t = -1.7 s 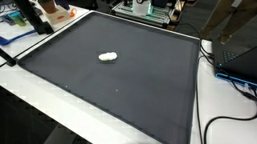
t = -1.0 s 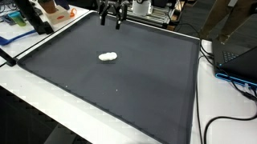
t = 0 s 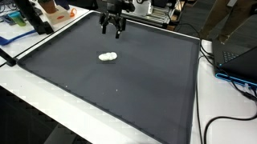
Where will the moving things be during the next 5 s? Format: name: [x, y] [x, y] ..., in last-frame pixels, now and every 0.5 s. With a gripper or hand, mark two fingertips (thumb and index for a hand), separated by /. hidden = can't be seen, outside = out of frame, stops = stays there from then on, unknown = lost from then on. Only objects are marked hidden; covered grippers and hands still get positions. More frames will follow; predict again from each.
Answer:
gripper: [105, 34]/[117, 39] [108, 39]/[121, 43] [111, 43]/[126, 47] [112, 44]/[126, 47] [110, 44]/[125, 48] [108, 42]/[122, 46] [106, 41]/[121, 46] [103, 38]/[119, 45] [103, 37]/[118, 45] [102, 38]/[118, 45] [97, 35]/[112, 43]

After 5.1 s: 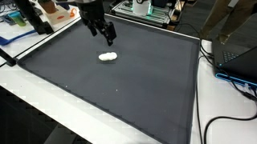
gripper: [95, 35]/[110, 44] [93, 37]/[106, 47] [90, 40]/[103, 49] [89, 43]/[100, 53] [88, 44]/[99, 54] [81, 42]/[95, 51] [83, 26]/[97, 34] [92, 17]/[103, 25] [92, 17]/[104, 25] [94, 20]/[106, 28] [111, 9]/[123, 14]

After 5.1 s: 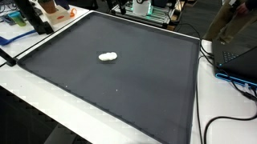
human hand: [237, 8]/[237, 13] outside outside [231, 18]/[229, 22] [206, 13]/[205, 17] [182, 7]/[181, 11] [162, 3]/[160, 6] [163, 2]/[161, 5] [167, 0]/[165, 6] [207, 7]/[205, 12] outside
gripper: [111, 9]/[123, 14] [111, 9]/[123, 14] [127, 8]/[142, 13] outside outside outside outside outside stops

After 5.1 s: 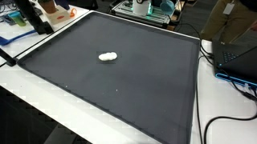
teal measuring scoop: [167, 5] [143, 8] [123, 5] [117, 4] [111, 12] [108, 23] [106, 36] [106, 41] [108, 46] [108, 48] [109, 50]
gripper: outside outside outside outside outside [93, 1]/[105, 1] [97, 23]/[107, 22] [99, 27]/[109, 26] [101, 31]/[110, 30] [102, 37]/[111, 35] [102, 40]/[111, 38]

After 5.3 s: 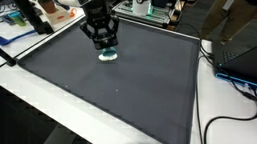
teal measuring scoop: [109, 51] [115, 36] [126, 21] [136, 15] [142, 12] hidden hidden hidden hidden hidden hidden
human hand: outside outside outside outside [235, 20]/[234, 25] [232, 16]/[231, 21] [230, 12]/[228, 17] [235, 8]/[233, 12] outside outside outside
gripper: [101, 44]/[111, 41] [104, 26]/[114, 25] [121, 1]/outside outside outside outside outside [125, 3]/[138, 5] [120, 3]/[133, 5] [118, 11]/[132, 13] [118, 13]/[132, 15]

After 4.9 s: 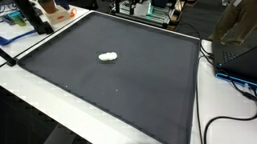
gripper: [118, 13]/[132, 15] [116, 15]/[130, 18] [113, 30]/[128, 35] [111, 34]/[125, 39] [107, 34]/[121, 40] [103, 36]/[118, 40] [100, 34]/[116, 39] [97, 34]/[113, 39] [99, 37]/[115, 42] [104, 42]/[120, 46] [105, 45]/[121, 50]

